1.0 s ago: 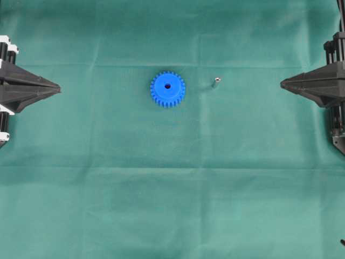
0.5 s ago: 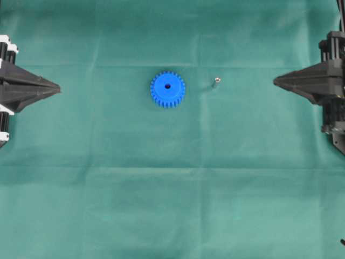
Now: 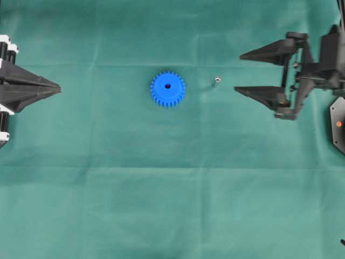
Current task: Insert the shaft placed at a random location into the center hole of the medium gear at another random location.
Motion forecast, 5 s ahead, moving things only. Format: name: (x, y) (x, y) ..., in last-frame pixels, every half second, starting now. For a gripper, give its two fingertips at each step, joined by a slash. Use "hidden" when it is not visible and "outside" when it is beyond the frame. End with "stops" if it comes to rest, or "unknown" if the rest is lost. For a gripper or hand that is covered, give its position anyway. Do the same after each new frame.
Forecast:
small metal shaft: (216, 83) (216, 83) (216, 83) (216, 82) (215, 79) (215, 72) (210, 73) (187, 79) (170, 79) (169, 81) (167, 81)
right gripper: (239, 57)/(234, 89) (222, 66)/(216, 90) (215, 69)/(209, 89) (214, 74)/(210, 83) (213, 72)/(211, 78) (212, 65)/(210, 72) (207, 66)/(206, 73) (183, 72)/(181, 79) (166, 72)/(164, 80) (164, 73)/(163, 81) (163, 74)/(161, 82)

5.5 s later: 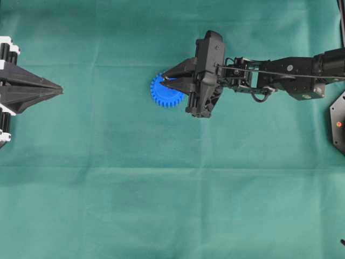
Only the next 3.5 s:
right gripper: (162, 75)/(160, 83) (161, 74)/(160, 81) (162, 77)/(160, 84) (162, 80)/(161, 87) (162, 78)/(160, 90) (163, 71)/(158, 96) (162, 59)/(156, 87) (169, 59)/(163, 87)

